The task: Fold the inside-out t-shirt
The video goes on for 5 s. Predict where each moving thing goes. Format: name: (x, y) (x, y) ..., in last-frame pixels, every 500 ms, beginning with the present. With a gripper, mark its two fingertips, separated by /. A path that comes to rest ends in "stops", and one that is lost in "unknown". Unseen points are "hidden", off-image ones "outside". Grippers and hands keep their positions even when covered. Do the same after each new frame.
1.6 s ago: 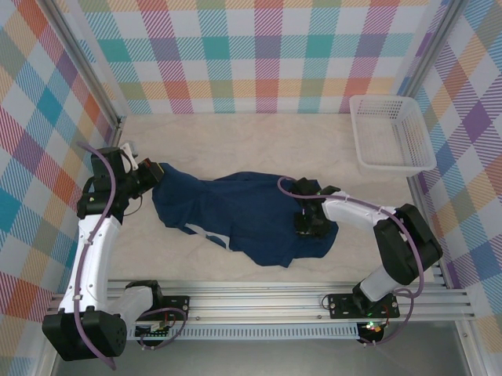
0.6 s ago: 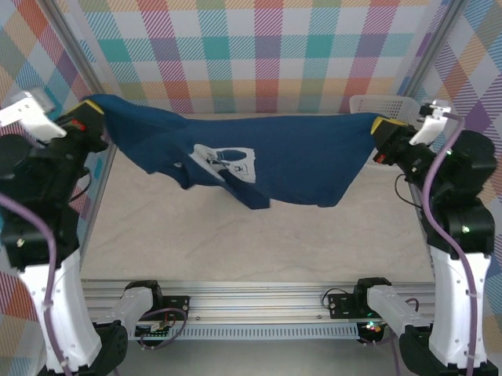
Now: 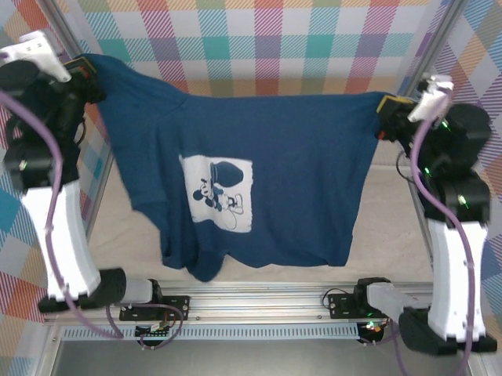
navy blue t-shirt: (238, 170) (244, 171) (250, 171) (254, 174) (254, 188) stops
robot's left gripper: (79, 62)/(79, 62) (89, 5)/(90, 5) (147, 118)/(148, 118) (188, 217)/(192, 214) (177, 211)/(188, 203) (183, 215)/(201, 210) (194, 220)/(200, 219) (213, 228)/(213, 228) (206, 265)/(206, 264) (195, 252)/(213, 250) (220, 251)/(227, 252)
robot's right gripper: (386, 97)/(386, 97) (370, 33)/(370, 33) (347, 115)/(348, 115) (343, 193)/(350, 197) (304, 198)/(313, 201) (300, 205)/(309, 208) (307, 197)/(315, 200) stops

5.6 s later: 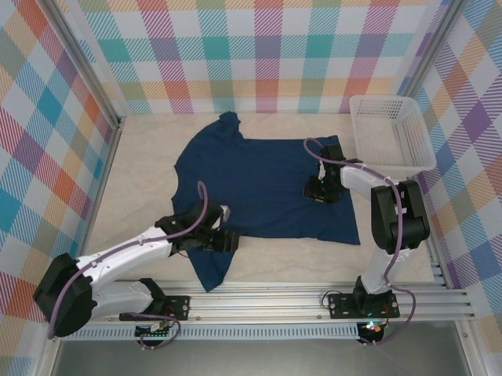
navy blue t-shirt: (256, 190) (256, 190) (256, 190) (256, 191) (257, 193) (259, 195) (259, 196) (257, 191) (254, 180) stops
robot's left gripper: (221, 241)/(235, 243) (211, 248)/(227, 249) (214, 257)/(227, 258) (223, 257)/(223, 257) (249, 267)/(250, 267) (241, 241)/(254, 247) (195, 197)/(209, 189) (189, 184)/(201, 175) (190, 169)/(203, 160) (186, 186)/(202, 178) (196, 206)/(213, 199)
robot's right gripper: (307, 196)/(317, 198) (307, 196)/(316, 199) (307, 197)/(316, 200) (307, 198)/(316, 200) (308, 199)/(317, 201) (307, 197)/(317, 199) (313, 184)/(325, 188) (310, 170)/(322, 174) (304, 153)/(316, 156) (331, 184)/(346, 189) (345, 210)/(356, 217)

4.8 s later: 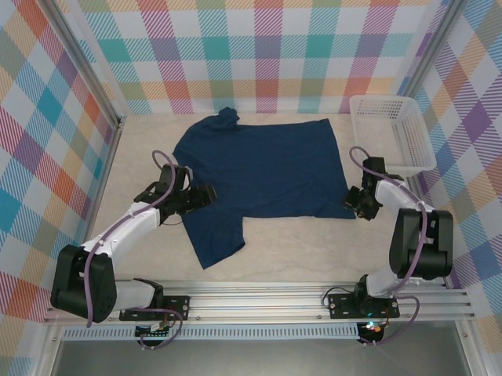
navy blue t-shirt: (253, 177) (253, 177) (253, 177) (253, 177) (252, 178) (252, 179) (253, 175) (253, 168) (253, 162) stops
robot's left gripper: (195, 202)/(212, 196) (195, 209)/(212, 202) (193, 244)/(212, 239) (195, 263)/(208, 261) (199, 264)/(201, 264) (201, 258)/(202, 258) (186, 235)/(186, 235) (185, 174)/(186, 174) (186, 156)/(187, 156) (188, 148)/(188, 147) (192, 142)/(193, 142)
robot's right gripper: (346, 206)/(359, 213) (349, 213)/(355, 216) (350, 211)/(350, 211) (347, 211)/(347, 211) (347, 211)/(347, 211) (348, 214)/(348, 214) (352, 214)/(353, 214) (346, 173)/(346, 173) (343, 162)/(343, 162) (341, 162)/(341, 162) (336, 159)/(341, 161)

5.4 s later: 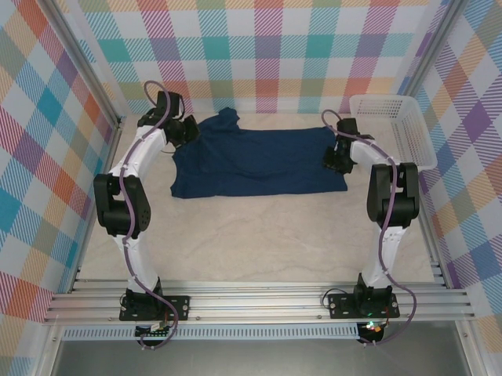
robot's left gripper: (194, 134)/(194, 134) (191, 135)/(191, 135) (194, 146)/(194, 145) (194, 146)/(194, 145) (194, 146)/(194, 145) (194, 146)/(194, 145) (194, 146)/(194, 145) (194, 146)/(194, 145) (191, 145)/(191, 145) (186, 141)/(186, 141) (186, 142)/(187, 142)
robot's right gripper: (326, 165)/(333, 168) (326, 171)/(331, 173) (287, 167)/(297, 165) (276, 175)/(286, 167) (269, 172)/(276, 166) (269, 173)/(272, 168) (266, 175)/(271, 169) (268, 175)/(271, 172) (269, 173)/(269, 173) (269, 170)/(269, 170) (270, 169)/(272, 166)

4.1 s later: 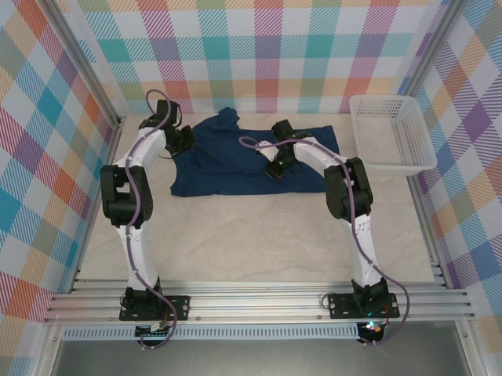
navy blue t-shirt: (253, 157) (253, 157) (253, 157) (253, 158) (254, 159) (261, 177) (265, 193) stops
robot's left gripper: (190, 145)/(190, 145) (186, 140)/(186, 140) (189, 143)/(190, 143) (183, 148)/(193, 142) (189, 180)/(198, 173) (189, 203)/(198, 196) (187, 225)/(199, 217) (166, 214)/(177, 203) (167, 213)/(178, 202) (169, 213)/(180, 203) (178, 215)/(189, 206)
robot's right gripper: (269, 173)/(269, 173) (269, 169)/(269, 169) (269, 169)/(273, 165) (279, 168)/(289, 163) (320, 176)/(330, 176) (331, 203)/(343, 202) (294, 201)/(306, 197) (212, 219)/(217, 209) (215, 213)/(216, 210) (223, 196)/(223, 196) (253, 167)/(262, 166)

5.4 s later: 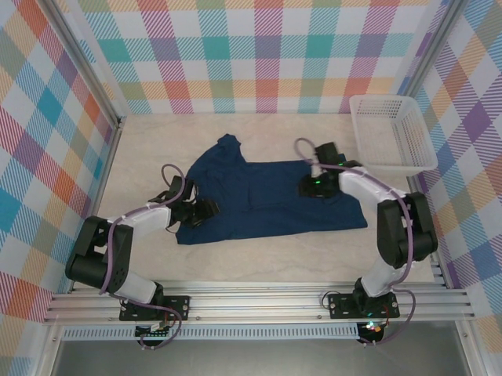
navy blue t-shirt: (264, 196) (264, 199) (261, 210) (260, 215) (260, 215) (260, 215) (260, 215) (260, 215) (259, 214) (256, 211) (254, 209)
robot's left gripper: (203, 218)/(215, 211) (202, 221)/(214, 214) (191, 222)/(204, 215) (190, 186)/(205, 179) (191, 187)/(206, 180) (193, 175)/(208, 168) (201, 155)/(215, 152) (212, 160)/(223, 160) (210, 159)/(210, 159) (199, 152)/(200, 152) (199, 148)/(208, 146)
robot's right gripper: (301, 192)/(312, 193) (328, 203)/(337, 206) (332, 202)/(346, 205) (336, 180)/(350, 181) (342, 180)/(355, 181) (344, 179)/(344, 179) stops

